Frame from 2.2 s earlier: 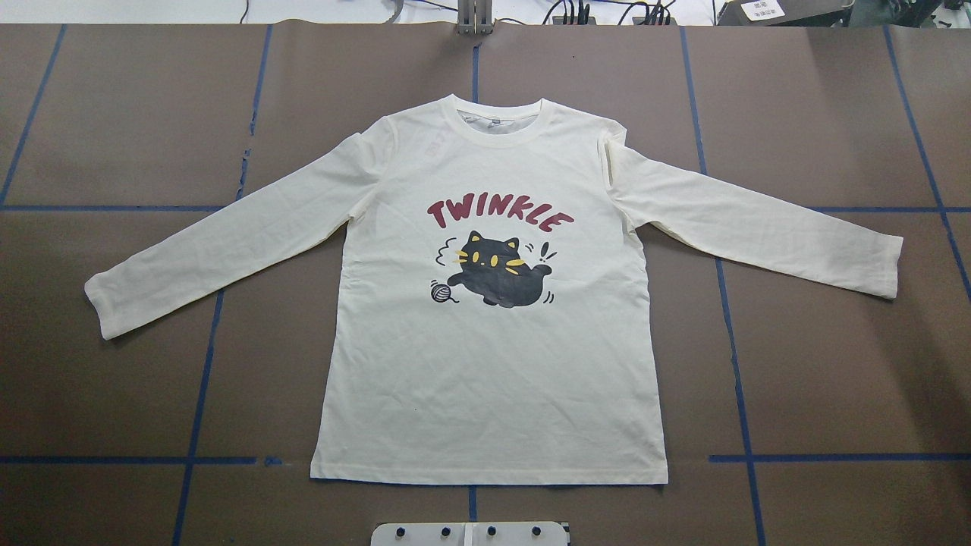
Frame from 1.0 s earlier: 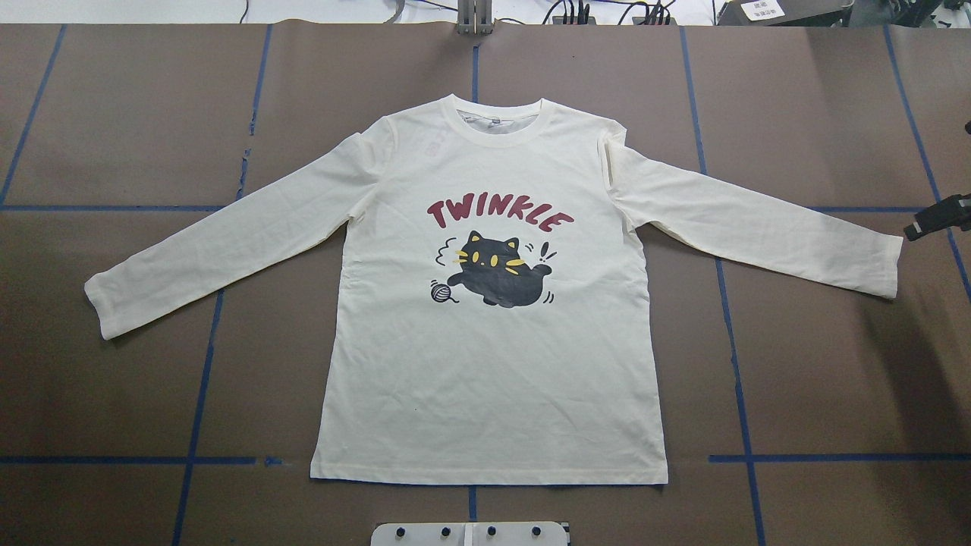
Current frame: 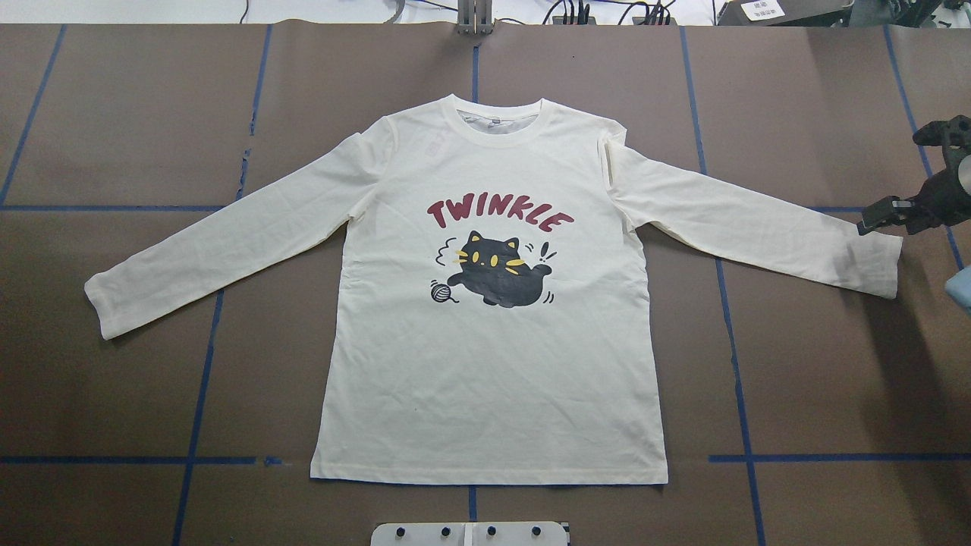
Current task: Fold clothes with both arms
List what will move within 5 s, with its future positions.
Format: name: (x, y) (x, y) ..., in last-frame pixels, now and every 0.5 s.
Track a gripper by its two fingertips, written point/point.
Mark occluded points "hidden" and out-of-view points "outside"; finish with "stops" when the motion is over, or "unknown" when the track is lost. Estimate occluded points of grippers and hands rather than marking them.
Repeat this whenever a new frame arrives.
cream long-sleeve cat shirt: (490, 285) (490, 285) (490, 285) (487, 285) (477, 286) (469, 290) stops
robot's left gripper: outside outside outside outside outside outside outside/(11, 224) (52, 254)/(103, 253) (68, 273)/(113, 273) (86, 290)/(116, 290) (120, 296)/(121, 296)
robot's right gripper: (861, 232)/(907, 231) (876, 237)/(917, 237) (890, 236)/(891, 236) (815, 198)/(815, 198) (526, 173)/(526, 173) (371, 192)/(374, 193) (338, 178)/(373, 194) (525, 140)/(578, 173) (646, 144)/(701, 174) (652, 143)/(707, 173) (654, 143)/(709, 173)

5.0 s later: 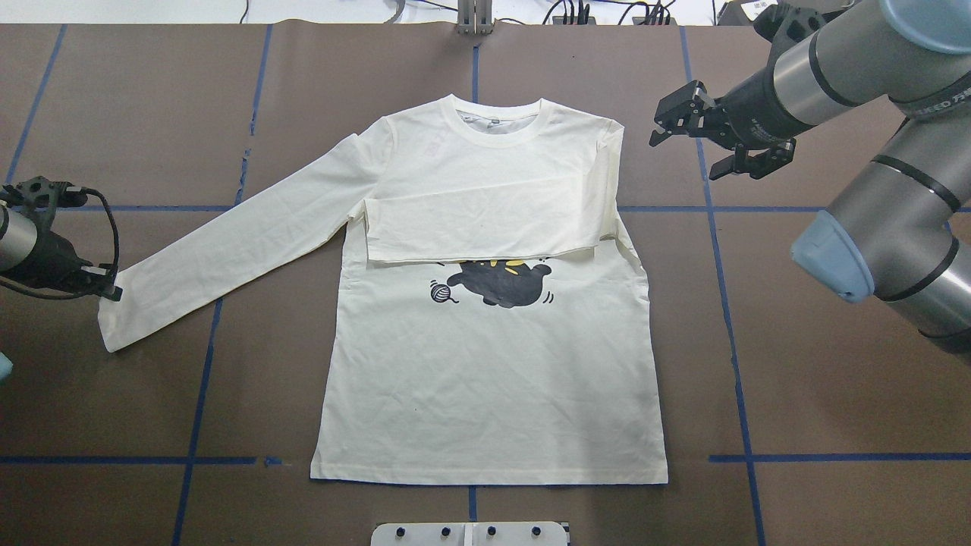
cream long-sleeve cat shirt: (467, 291) (474, 291) (485, 294) stops
robot's left gripper: (118, 297)/(119, 297) (189, 259)/(190, 259) (389, 177)/(391, 177) (572, 190)/(574, 190) (589, 201)/(609, 193) (484, 192)/(528, 174) (376, 190)/(414, 176) (362, 191)/(399, 177) (362, 190)/(399, 176) (360, 191)/(398, 176) (339, 236)/(380, 215)
robot's right gripper: (654, 143)/(709, 173) (685, 143)/(740, 173) (775, 145)/(831, 168) (812, 147)/(868, 169) (807, 154)/(863, 176) (718, 214)/(776, 236) (626, 351)/(679, 379) (626, 441)/(673, 467) (640, 467)/(680, 488) (658, 476)/(666, 480) (659, 478)/(659, 478)

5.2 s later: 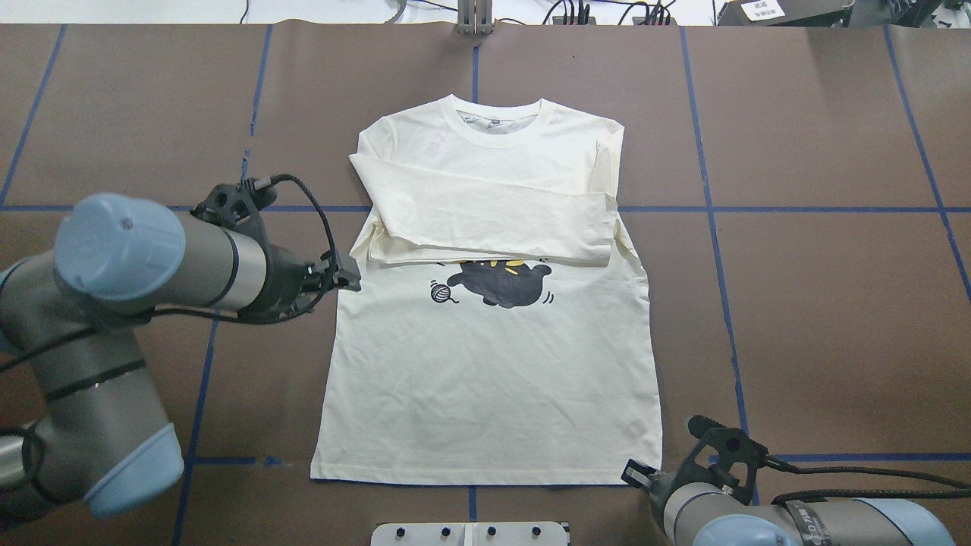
cream long-sleeve cat shirt: (490, 297) (490, 297) (490, 297) (490, 297) (490, 297) (490, 300) (490, 300) (489, 308) (488, 278) (485, 239) (482, 215)
robot's left gripper: (315, 301)/(358, 282) (300, 428)/(340, 410) (299, 465)/(335, 449) (302, 476)/(337, 462) (305, 477)/(334, 465) (320, 476)/(327, 473) (331, 474)/(332, 474) (319, 480)/(321, 479) (341, 337)/(343, 336) (333, 208)/(334, 207) (330, 153)/(331, 152)
robot's right gripper: (656, 476)/(656, 476) (657, 471)/(657, 472) (659, 471)/(659, 471) (659, 470)/(660, 471) (660, 470)/(660, 470) (659, 470)/(659, 470) (657, 473)/(657, 473) (673, 473)/(673, 474) (643, 358)/(643, 359) (649, 225)/(649, 225) (641, 159)/(642, 159)

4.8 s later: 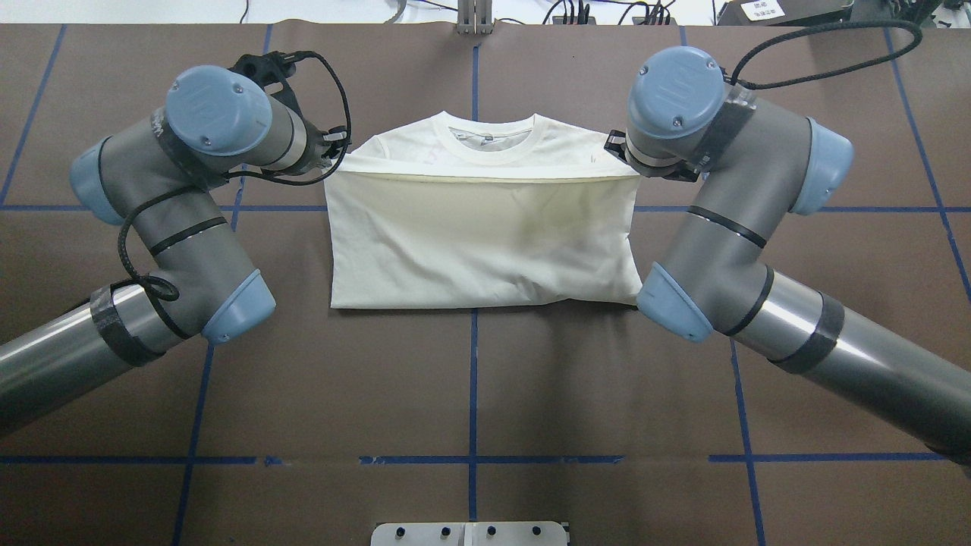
cream long-sleeve cat shirt: (482, 218) (482, 213) (482, 212) (482, 212) (482, 212) (482, 212) (482, 212) (482, 212) (483, 212) (511, 241) (562, 330)
robot's left gripper: (325, 163)/(327, 162) (342, 147)/(344, 147) (339, 149)/(344, 148) (329, 132)/(350, 124) (305, 122)/(328, 113) (301, 124)/(323, 114) (299, 125)/(321, 116) (297, 125)/(320, 116) (294, 127)/(316, 118) (293, 128)/(316, 119) (302, 131)/(326, 121)
robot's right gripper: (648, 171)/(648, 171) (630, 152)/(630, 152) (617, 149)/(618, 149) (593, 146)/(619, 157) (619, 210)/(654, 228) (623, 262)/(657, 283) (616, 288)/(649, 309) (619, 299)/(639, 312) (627, 306)/(627, 306) (654, 329)/(654, 329) (671, 483)/(671, 483)

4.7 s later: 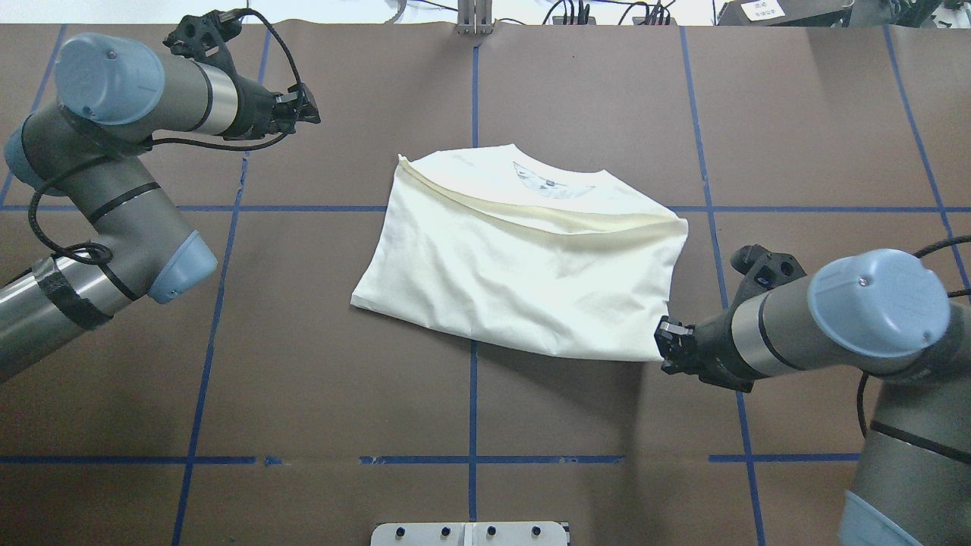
cream long-sleeve cat shirt: (523, 255) (575, 356) (582, 382) (586, 394) stops
robot's left gripper: (294, 127)/(318, 118) (312, 141)/(337, 130) (368, 226)/(395, 209) (401, 348)/(432, 330) (405, 362)/(436, 346) (408, 357)/(431, 345) (405, 327)/(406, 327) (396, 299)/(398, 298) (389, 340)/(424, 324) (390, 343)/(423, 329) (393, 344)/(422, 331)
robot's right gripper: (666, 368)/(666, 368) outside (645, 488)/(698, 519) (687, 318)/(744, 364) (691, 293)/(747, 337) (690, 293)/(746, 336) (677, 288)/(733, 331) stops

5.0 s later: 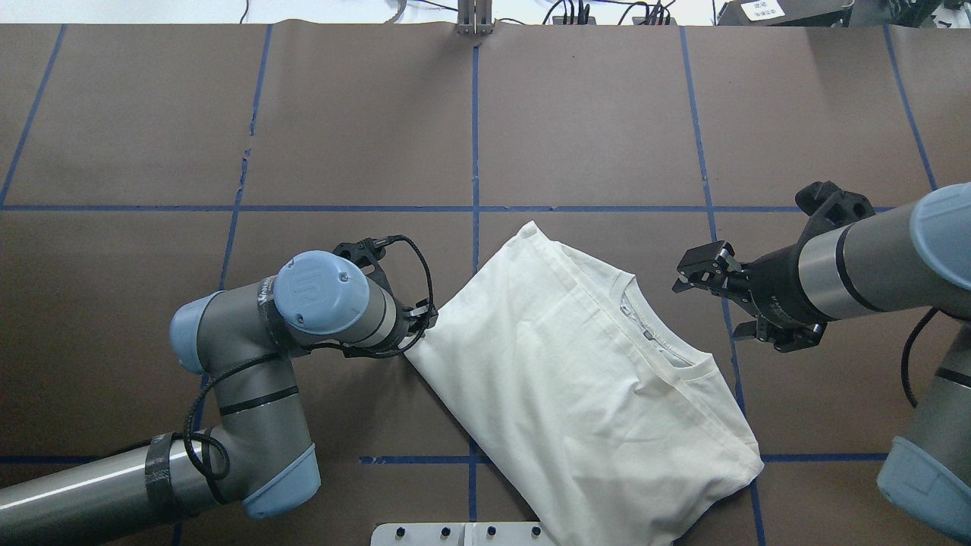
cream long-sleeve cat shirt: (586, 394) (586, 394) (584, 392) (526, 344) (495, 290) (492, 284) stops
robot's left gripper: (393, 344)/(422, 331) (400, 346)/(417, 338) (410, 336)/(412, 335) (388, 233)/(389, 233) (409, 144)/(412, 143) (409, 142)/(434, 132) (399, 158)/(425, 147) (393, 164)/(419, 152) (392, 164)/(418, 153) (389, 172)/(416, 160) (372, 268)/(400, 252)
robot's right gripper: (678, 287)/(733, 331) (677, 288)/(732, 331) (677, 288)/(732, 331) (672, 285)/(726, 328) (641, 273)/(693, 314) (574, 311)/(625, 349) (550, 388)/(601, 421) (554, 396)/(599, 425) (563, 401)/(589, 418) (571, 408)/(572, 409) (572, 405)/(574, 406)

